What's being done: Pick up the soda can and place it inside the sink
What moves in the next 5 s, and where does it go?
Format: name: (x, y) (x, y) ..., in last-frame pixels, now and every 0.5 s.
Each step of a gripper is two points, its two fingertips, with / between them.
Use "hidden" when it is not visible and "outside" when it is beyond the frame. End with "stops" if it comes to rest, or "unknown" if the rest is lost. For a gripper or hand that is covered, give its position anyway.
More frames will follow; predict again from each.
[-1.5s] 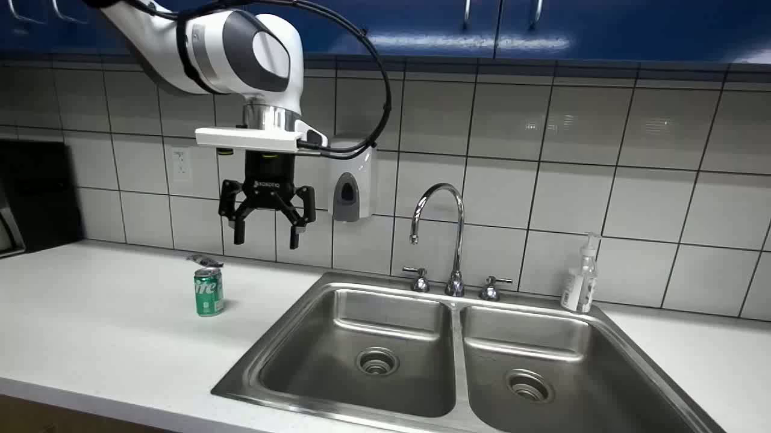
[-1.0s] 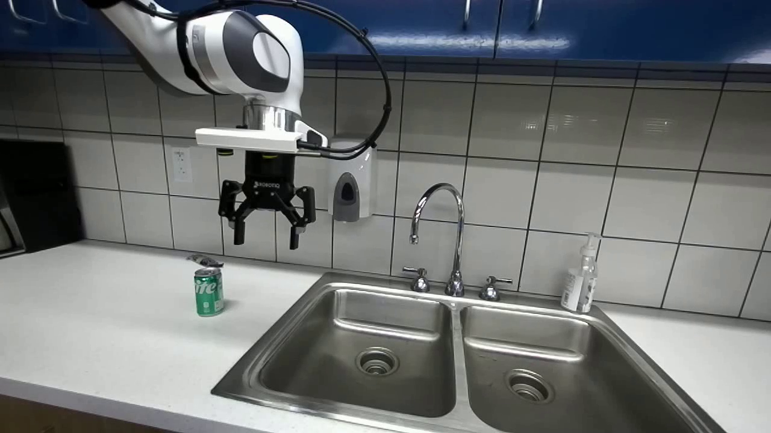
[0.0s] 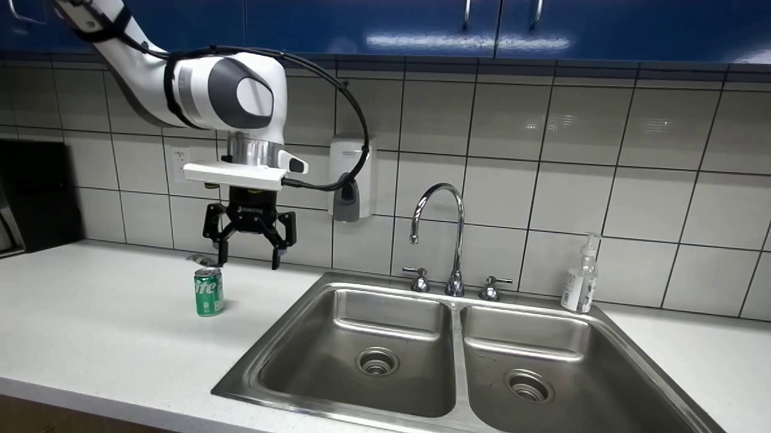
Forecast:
green soda can: (208, 292) (208, 292) (208, 292) (208, 292) (208, 292) (208, 292) (212, 290) (212, 290) (226, 278) (242, 265) (266, 264)
gripper: (274, 268)/(225, 264) (253, 270)/(203, 269) (234, 276)/(183, 277) (227, 290)/(179, 295) (227, 290)/(183, 296) (230, 289)/(189, 296) (227, 291)/(197, 297) (226, 291)/(198, 296) (239, 282)/(211, 286) (255, 267)/(228, 270) (279, 267)/(253, 269)

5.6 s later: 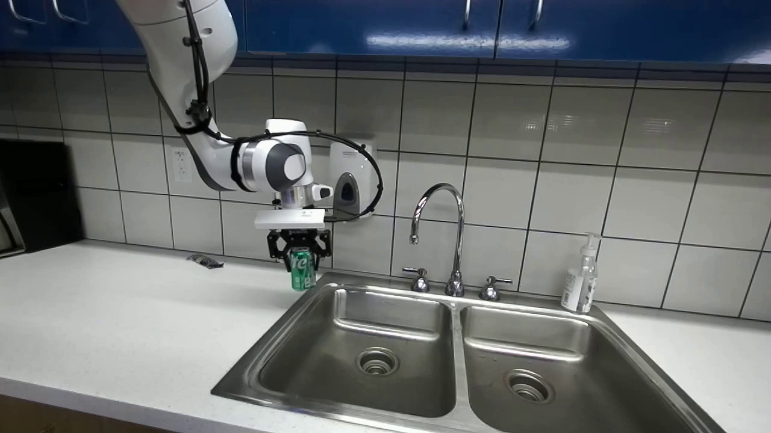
green soda can: (302, 268) (325, 275) (343, 287) (353, 307) (360, 336) (362, 360) (363, 377) stops
gripper: (316, 271)/(290, 273) (343, 275)/(316, 276) (358, 288)/(331, 288) (370, 310)/(341, 310) (375, 338)/(347, 337) (377, 362)/(349, 360) (377, 382)/(349, 380) (379, 385)/(351, 382) (382, 384)/(348, 381) (387, 369)/(348, 367) (385, 330)/(347, 329)

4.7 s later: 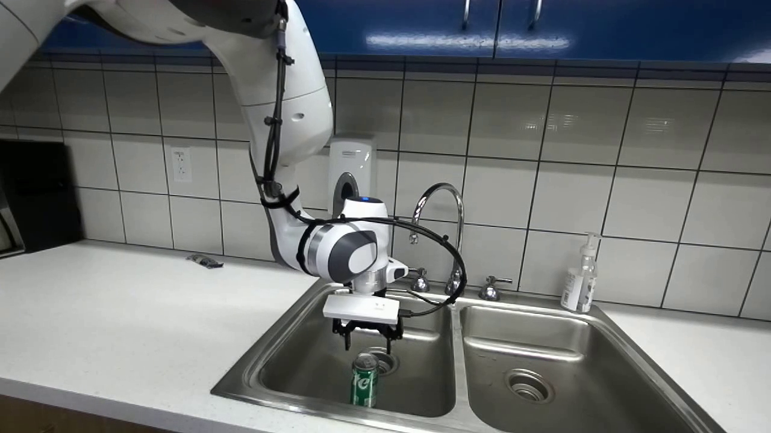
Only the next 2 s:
gripper: (387, 352)/(349, 350) (382, 315)/(343, 315) (356, 292)/(315, 292) (317, 286)/(272, 286) (284, 291)/(234, 290)

